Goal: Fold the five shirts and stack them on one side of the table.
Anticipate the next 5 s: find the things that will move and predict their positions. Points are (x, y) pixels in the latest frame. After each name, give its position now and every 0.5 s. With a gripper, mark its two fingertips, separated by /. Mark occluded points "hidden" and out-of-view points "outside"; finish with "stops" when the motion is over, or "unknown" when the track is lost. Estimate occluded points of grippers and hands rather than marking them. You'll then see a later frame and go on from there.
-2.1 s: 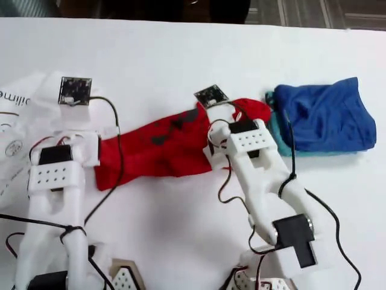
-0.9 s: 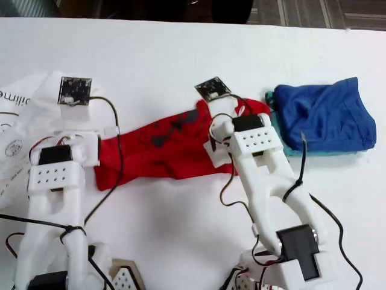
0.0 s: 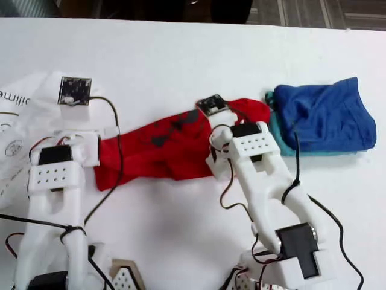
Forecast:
red shirt: (183, 145) (183, 143) (184, 139) (177, 126) (180, 118) (188, 118) (200, 149) (198, 171) (194, 186) (194, 178) (189, 157)
left gripper: (93, 150)/(88, 150) (93, 150)/(88, 150) (94, 135)/(89, 135) (85, 109)/(80, 109) (71, 94)/(65, 92) (62, 89)/(54, 88) (41, 100)/(33, 98) (20, 127)/(13, 126) (5, 150)/(2, 152) (17, 126)/(10, 125) (32, 105)/(23, 104)
right gripper: (224, 168)/(230, 166) (229, 140)/(235, 138) (236, 122)/(241, 120) (242, 89)/(251, 86) (277, 75)/(293, 76) (299, 68)/(318, 72) (321, 91)/(348, 98) (342, 132)/(370, 144) (352, 156)/(380, 170) (331, 112)/(357, 121) (303, 70)/(324, 76)

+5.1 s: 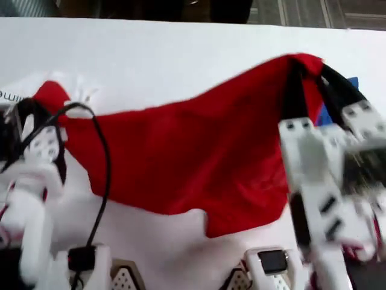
red shirt: (188, 152) (185, 140) (182, 129) (181, 126) (181, 128) (181, 133) (178, 125) (173, 109) (176, 101) (191, 116) (196, 160)
left gripper: (34, 101)/(26, 100) (58, 82)/(51, 81) (82, 62)/(76, 61) (97, 58)/(92, 58) (105, 65)/(100, 65) (111, 75)/(107, 75) (102, 65)/(97, 65) (84, 40)/(78, 39) (62, 38)/(55, 37) (41, 75)/(32, 73) (27, 112)/(18, 109)
right gripper: (297, 62)/(318, 69) (282, 48)/(297, 52) (267, 34)/(277, 35) (253, 35)/(261, 34) (245, 43)/(251, 42) (240, 55)/(246, 54) (247, 47)/(254, 45) (262, 23)/(271, 22) (282, 13)/(296, 14) (314, 40)/(337, 47) (341, 118)/(368, 126)

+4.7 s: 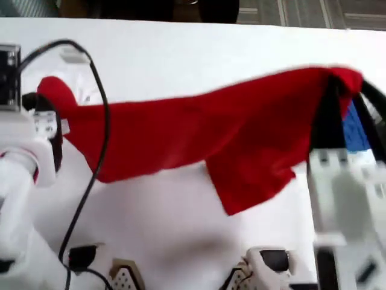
red shirt: (198, 134) (195, 178) (194, 178) (181, 154) (175, 131) (177, 128) (179, 132) (180, 136) (180, 138) (179, 143) (179, 151)
left gripper: (40, 97)/(31, 95) (18, 121)/(9, 119) (18, 121)/(9, 119) (38, 98)/(30, 97) (71, 73)/(65, 72) (88, 71)/(83, 70) (93, 80)/(88, 79) (98, 88)/(94, 88) (95, 90)/(90, 89) (88, 98)/(83, 97) (86, 122)/(82, 120)
right gripper: (334, 76)/(359, 84) (346, 146)/(374, 153) (340, 146)/(367, 152) (295, 72)/(315, 74) (252, 21)/(263, 21) (240, 32)/(248, 31) (237, 52)/(244, 50) (234, 71)/(240, 70) (239, 78)/(245, 77) (247, 81)/(253, 79) (252, 98)/(258, 97)

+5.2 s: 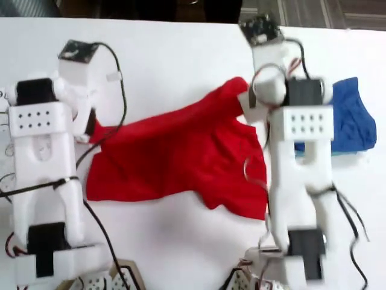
red shirt: (179, 154) (182, 161) (182, 161) (182, 162) (180, 163) (179, 164) (179, 164) (178, 164) (180, 161) (184, 158) (184, 158)
left gripper: (87, 133)/(83, 132) (93, 170)/(89, 168) (96, 189)/(92, 187) (100, 193)/(95, 191) (105, 192)/(80, 181) (96, 170)/(71, 163) (93, 154)/(69, 151) (93, 142)/(72, 143) (104, 159)/(100, 158) (90, 153)/(85, 153) (96, 134)/(72, 135)
right gripper: (253, 109)/(259, 107) (261, 170)/(267, 167) (261, 197)/(267, 195) (258, 208)/(265, 205) (260, 198)/(283, 187) (253, 175)/(279, 163) (241, 153)/(266, 142) (226, 132)/(247, 123) (230, 134)/(236, 132) (242, 128)/(248, 126) (235, 121)/(256, 114)

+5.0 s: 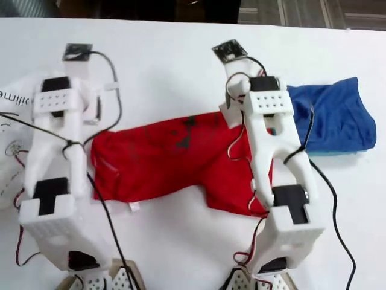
left gripper: (96, 134)/(72, 135) (113, 141)/(94, 138) (105, 140)/(100, 139) (90, 140)/(79, 139) (101, 142)/(80, 139) (119, 163)/(102, 157) (113, 186)/(108, 184) (101, 188)/(95, 186) (105, 183)/(93, 178) (111, 186)/(94, 179) (112, 165)/(98, 160)
right gripper: (235, 121)/(256, 114) (232, 143)/(249, 136) (239, 144)/(245, 142) (242, 141)/(250, 137) (237, 140)/(249, 135) (235, 142)/(247, 137) (236, 143)/(244, 140) (242, 138)/(248, 135) (250, 125)/(261, 121) (247, 135)/(266, 127) (235, 163)/(253, 155)

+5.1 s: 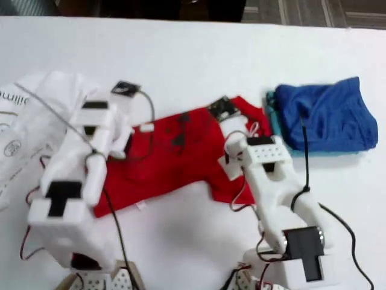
red shirt: (185, 153) (180, 150) (179, 144) (179, 144) (179, 144) (179, 144) (179, 144) (179, 145) (178, 145) (178, 141) (177, 138)
left gripper: (113, 161)/(99, 156) (113, 146)/(108, 144) (112, 126)/(106, 124) (110, 113)/(91, 108) (108, 129)/(88, 123) (112, 153)/(98, 149) (113, 163)/(108, 161) (112, 162)/(107, 160) stops
right gripper: (233, 169)/(251, 161) (235, 180)/(240, 178) (226, 187)/(234, 183) (229, 195)/(249, 183) (227, 203)/(245, 189) (222, 211)/(238, 196) (222, 212)/(234, 199) (221, 207)/(227, 201) (224, 194)/(228, 190) (228, 167)/(231, 163) (226, 149)/(229, 144)

